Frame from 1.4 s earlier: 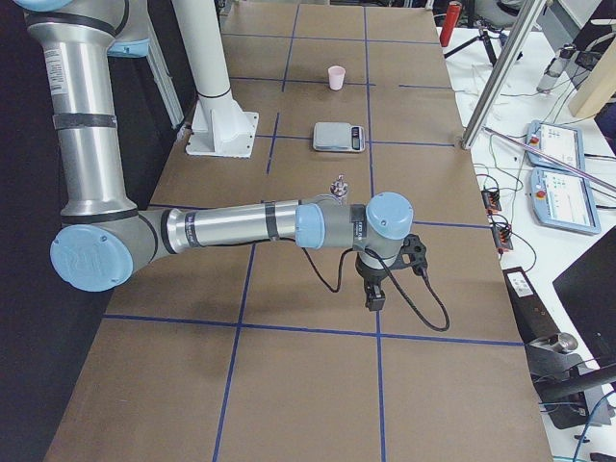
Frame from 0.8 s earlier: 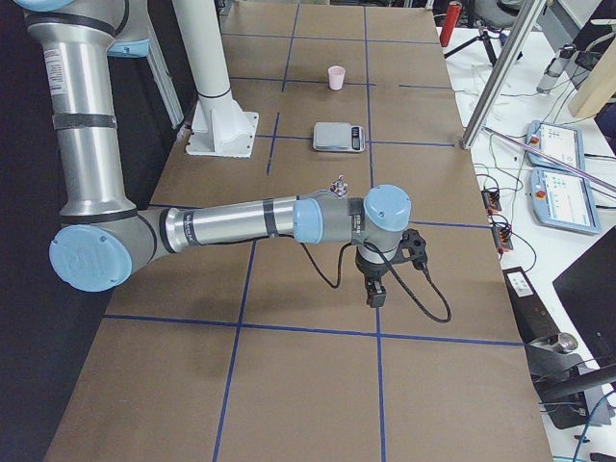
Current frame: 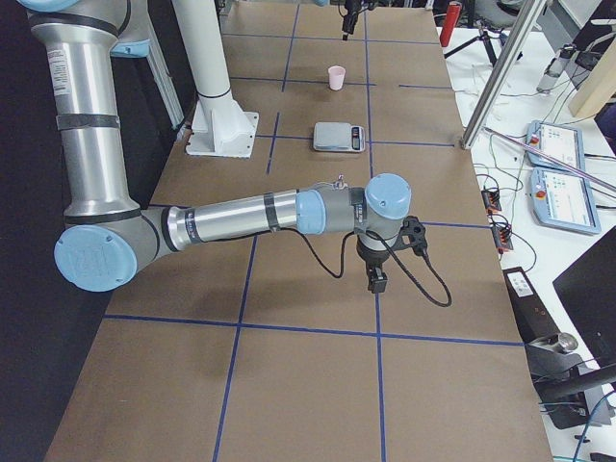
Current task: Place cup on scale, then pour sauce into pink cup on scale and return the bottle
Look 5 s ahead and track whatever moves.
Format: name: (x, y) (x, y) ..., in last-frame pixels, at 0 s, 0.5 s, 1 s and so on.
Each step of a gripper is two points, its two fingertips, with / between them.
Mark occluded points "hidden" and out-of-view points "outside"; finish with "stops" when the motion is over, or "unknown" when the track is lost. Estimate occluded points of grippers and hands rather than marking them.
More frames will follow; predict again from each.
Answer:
pink cup: (336, 78) (336, 78) (336, 78) (337, 77) (339, 76) (340, 75) (338, 89) (334, 108) (331, 122) stops
robot's left gripper: (351, 35)/(345, 41) (343, 50)/(337, 57) (342, 57)/(337, 65) (341, 65)/(335, 72) (340, 71)/(337, 74) (339, 70)/(339, 70) (337, 86)/(337, 86) (331, 111)/(331, 112) (330, 115)/(331, 116) (332, 118)/(332, 119) (335, 113)/(335, 116)
robot's right gripper: (363, 256)/(372, 288) (361, 253)/(370, 284) (360, 254)/(368, 285) (359, 256)/(367, 287) (359, 256)/(367, 287) (359, 254)/(368, 285) (359, 243)/(368, 274) (357, 230)/(366, 260) (356, 227)/(366, 257) (356, 227)/(365, 257) (352, 222)/(361, 251)

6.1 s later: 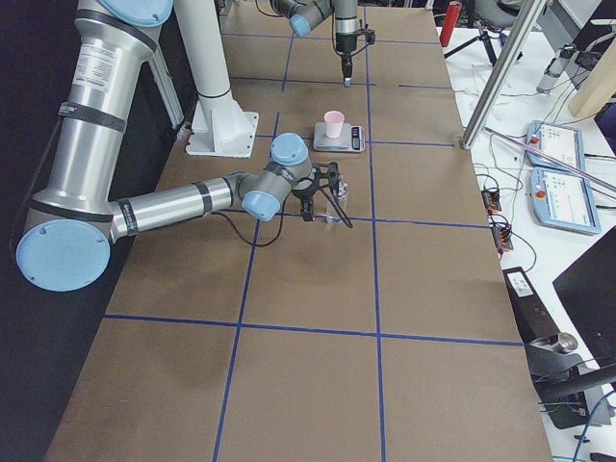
clear glass sauce bottle: (337, 201) (337, 201) (337, 201) (337, 201) (337, 201) (337, 201) (337, 201) (338, 201) (338, 201) (340, 196) (343, 185)
robot's right gripper: (311, 191)/(312, 217) (313, 189)/(310, 212) (321, 189)/(318, 212) (322, 196)/(320, 217) (327, 194)/(326, 214) (328, 193)/(328, 213) (333, 188)/(333, 208) (341, 194)/(340, 213) (346, 191)/(346, 210) (347, 196)/(347, 213) (353, 179)/(354, 191)

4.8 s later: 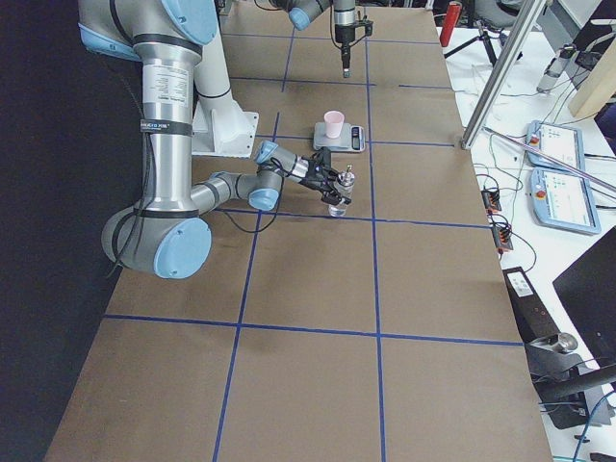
clear glass sauce bottle: (341, 193) (347, 170) (350, 150) (347, 135) (343, 120) (343, 122) (343, 127) (345, 128) stops
robot's left gripper: (347, 75)/(347, 79) (346, 72)/(346, 76) (348, 67)/(348, 71) (350, 61)/(350, 65) (354, 51)/(353, 54) (359, 41)/(358, 45) stops
robot's right gripper: (350, 188)/(351, 202) (356, 164)/(359, 174) (360, 146)/(363, 152) (357, 132)/(362, 135) (349, 126)/(354, 125) (346, 127)/(353, 120) (347, 131)/(354, 122) (348, 137)/(355, 125) stops

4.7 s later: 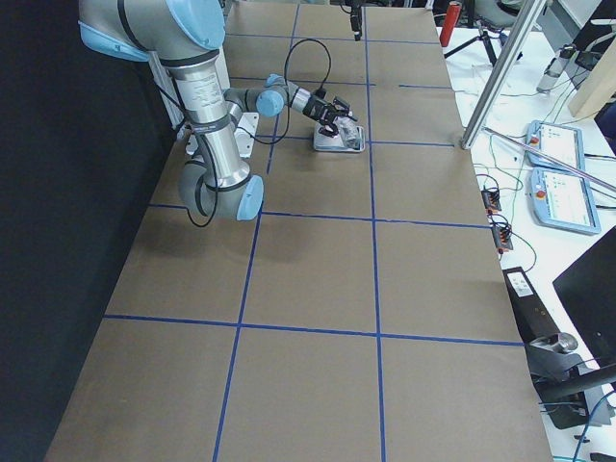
clear glass sauce bottle: (347, 130) (348, 130) (345, 134) (340, 142) (336, 150) (335, 165) (335, 180) (334, 185) (334, 189) stops
robot's right gripper: (349, 136)/(357, 122) (350, 136)/(358, 122) (350, 137)/(357, 124) (343, 139)/(348, 135) (343, 147)/(345, 149) (343, 157)/(344, 166) (344, 174)/(344, 185) (342, 184)/(342, 196) (342, 188)/(341, 201) (341, 182)/(340, 200) (334, 183)/(332, 201)

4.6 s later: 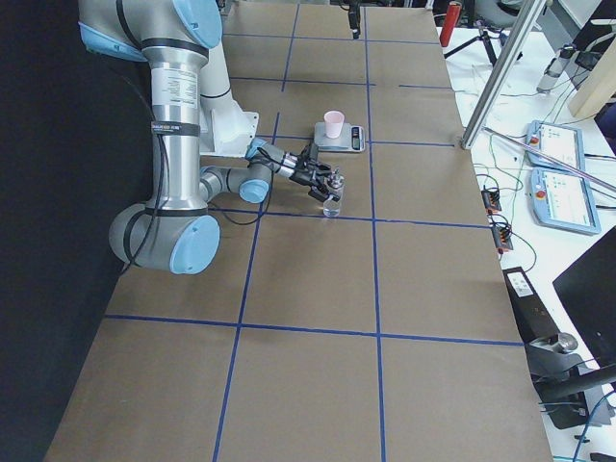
robot's left gripper: (358, 36)/(357, 40) (358, 36)/(357, 40) (358, 36)/(357, 40) (358, 37)/(357, 41) (360, 30)/(356, 35) (366, 18)/(362, 24) (372, 6)/(368, 12) outside/(365, 5) outside/(358, 8) outside outside
robot's right gripper: (341, 182)/(339, 199) (332, 183)/(331, 201) (323, 188)/(322, 206) (308, 209)/(308, 227) (321, 241)/(326, 259) (348, 276)/(357, 303) (374, 286)/(386, 317) (371, 286)/(385, 318) (356, 292)/(368, 324) (359, 290)/(370, 324) (366, 282)/(377, 315)

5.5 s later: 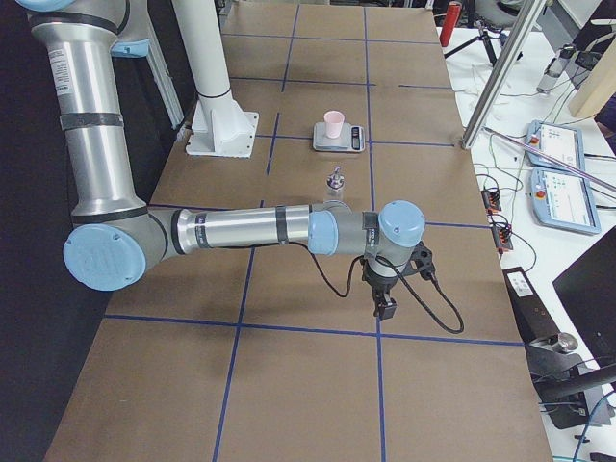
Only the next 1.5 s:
robot's right gripper: (366, 281)/(377, 313) (371, 272)/(385, 303) (381, 261)/(397, 291) (378, 255)/(392, 286)

